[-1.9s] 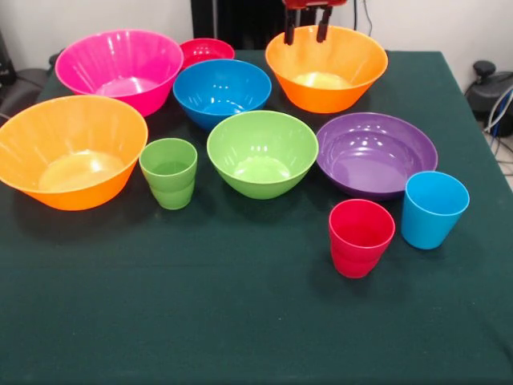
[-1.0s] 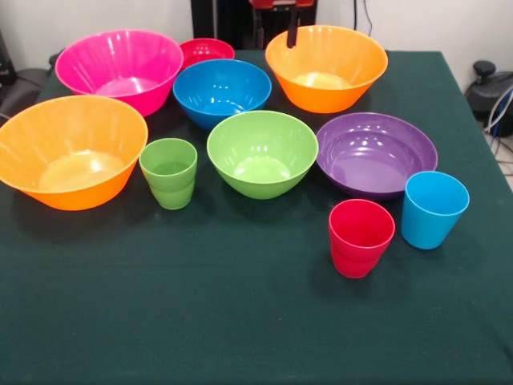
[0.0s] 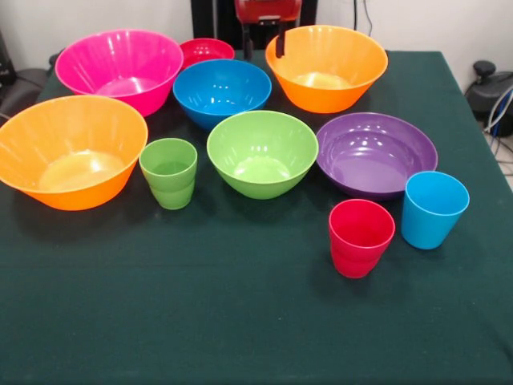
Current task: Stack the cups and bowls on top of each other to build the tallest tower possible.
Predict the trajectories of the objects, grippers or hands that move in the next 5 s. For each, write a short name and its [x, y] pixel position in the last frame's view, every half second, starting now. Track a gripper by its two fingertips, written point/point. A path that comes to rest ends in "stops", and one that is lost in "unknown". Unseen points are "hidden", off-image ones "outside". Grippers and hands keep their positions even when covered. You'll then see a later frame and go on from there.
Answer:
orange bowl: [326, 68] [325, 68] [314, 63] [316, 44] [320, 45] [328, 55] [322, 49] [328, 49] [342, 57] [351, 64] [358, 65]
gripper: [279, 55]/[256, 57] [282, 61]/[259, 63] [286, 62]/[264, 64] [287, 62]/[265, 63] [286, 61]/[268, 62] [283, 45]/[279, 45] [277, 36]/[277, 36] [282, 37]/[282, 37] [294, 43]/[294, 43] [302, 56]/[302, 56] [303, 59]/[303, 59]

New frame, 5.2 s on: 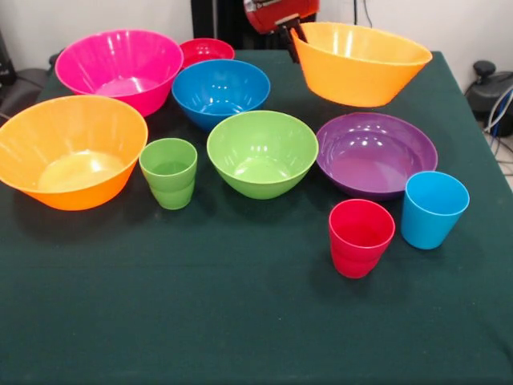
orange bowl: [361, 63] [382, 46] [370, 57] [341, 78] [303, 96] [268, 119] [256, 120] [261, 116] [269, 121] [278, 124] [280, 125]
shallow purple bowl: [376, 156] [376, 156] [376, 156] [376, 156] [376, 156] [376, 156] [375, 156] [376, 156] [379, 156] [386, 156] [389, 156]
gripper: [307, 57]/[307, 57] [327, 44]/[327, 44] [313, 52]/[313, 52] [282, 71]/[282, 71] [244, 88]/[244, 88] [213, 109]/[213, 109] [202, 113]/[202, 113] [208, 108]/[208, 108] [225, 109]/[219, 112] [248, 106]/[223, 119] [249, 106]/[224, 120]

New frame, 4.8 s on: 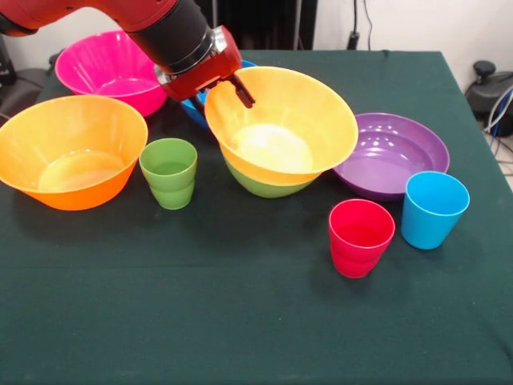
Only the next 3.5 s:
orange bowl: [281, 125] [279, 126] [269, 130] stops
gripper: [249, 106]/[224, 120] [246, 110]/[221, 124] [224, 118]/[198, 133] [206, 103]/[180, 118] [196, 96]/[169, 110] [184, 80]/[156, 95] [200, 62]/[179, 81] [216, 65]/[201, 86]

